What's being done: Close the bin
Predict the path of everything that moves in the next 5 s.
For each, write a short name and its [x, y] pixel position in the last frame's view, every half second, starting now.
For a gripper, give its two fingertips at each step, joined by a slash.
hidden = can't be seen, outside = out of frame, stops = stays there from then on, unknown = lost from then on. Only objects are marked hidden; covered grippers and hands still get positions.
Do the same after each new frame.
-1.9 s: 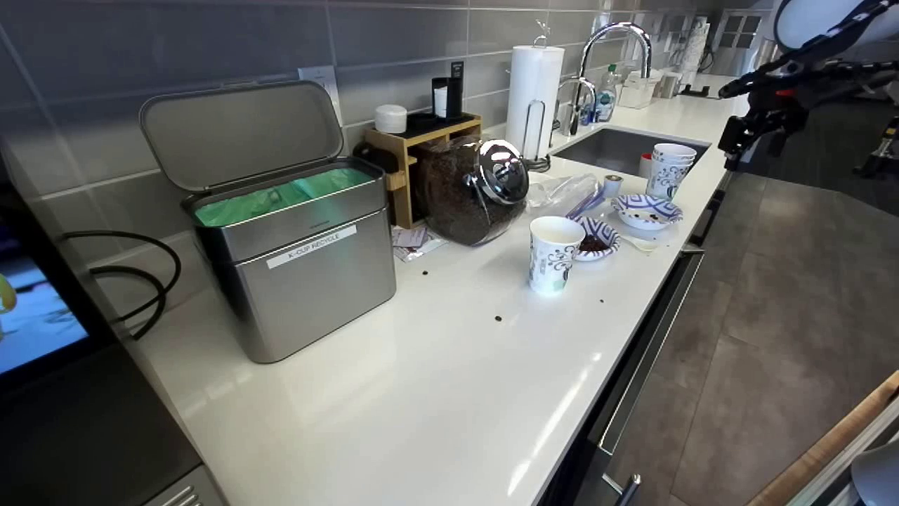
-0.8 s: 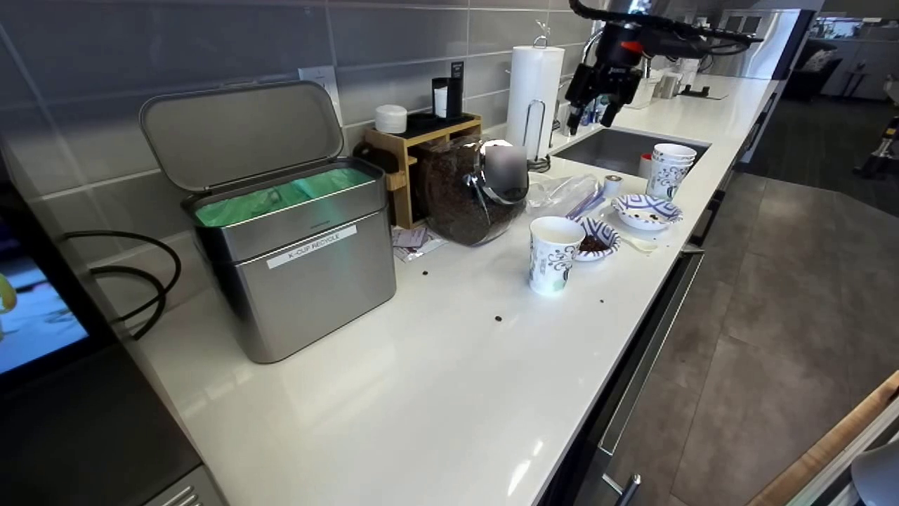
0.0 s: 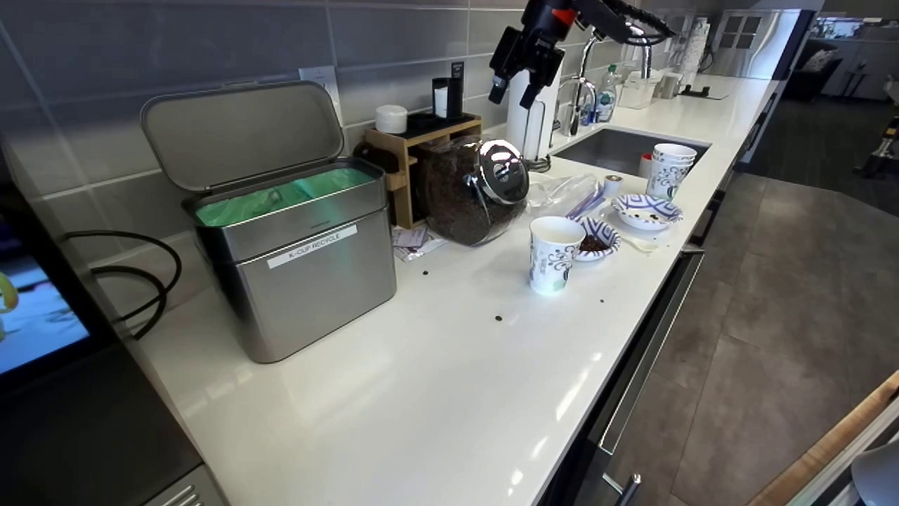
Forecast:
gripper: [523, 107]/[496, 103] [525, 106]/[497, 102] [470, 98]/[445, 96] [412, 84]/[390, 84] [380, 85]/[359, 84] [366, 90]/[352, 83] [350, 100]/[344, 88] [341, 105]/[337, 91] [341, 104]/[338, 92] [334, 105]/[337, 96] [315, 103]/[321, 94]

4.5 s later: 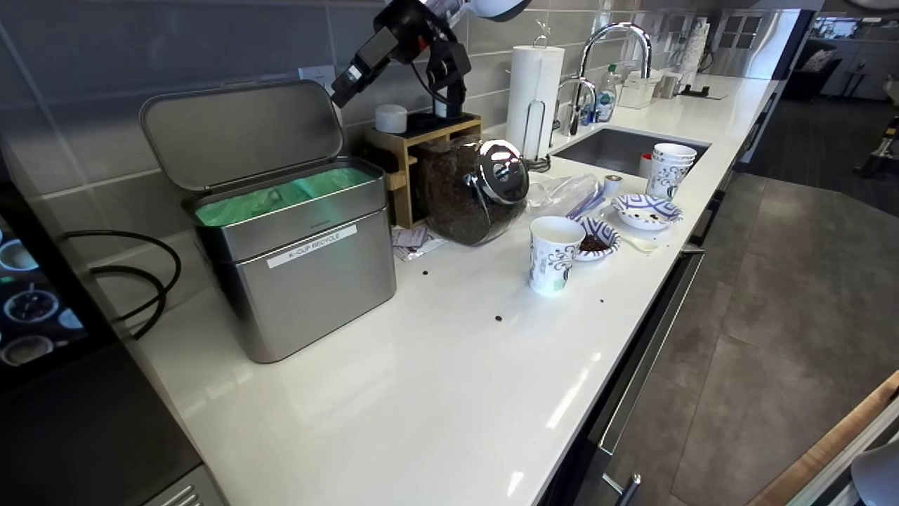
grey bin lid with black top: [243, 135] [243, 135] [246, 134] [275, 177] [282, 188] stops
gripper: [336, 105]/[338, 96] [316, 102]/[321, 94] [318, 96]/[332, 81] [330, 104]/[349, 80] [338, 111]/[355, 78] [321, 114]/[330, 70] [313, 118]/[319, 77] [306, 129]/[317, 113] [312, 122]/[331, 110] [339, 155]/[361, 146] [348, 127]/[372, 110]

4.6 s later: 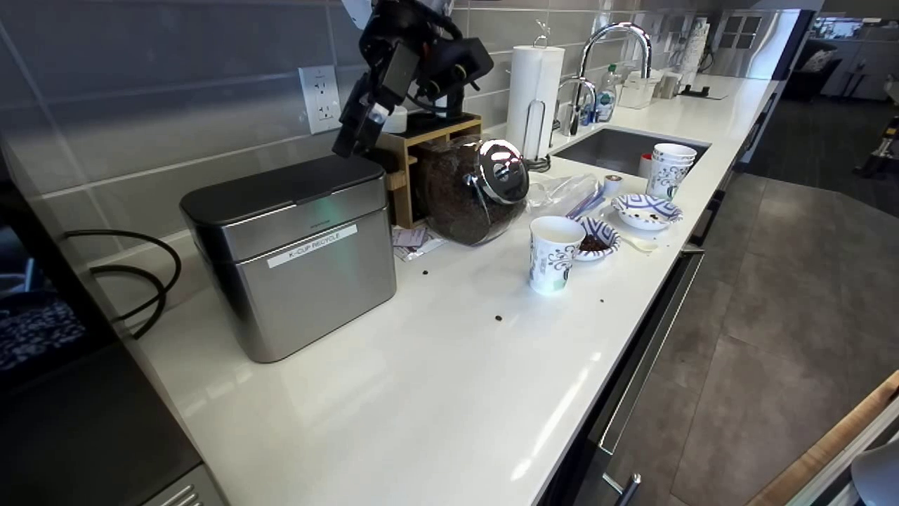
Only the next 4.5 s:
gripper: [342, 156]/[365, 146] [351, 125]/[376, 108] [389, 155]/[425, 123] [429, 160]/[470, 132] [461, 175]/[503, 155] [501, 110]/[538, 91] [525, 65]/[534, 60] [491, 12]/[471, 21] [480, 6]/[449, 20] [475, 5]/[439, 16]

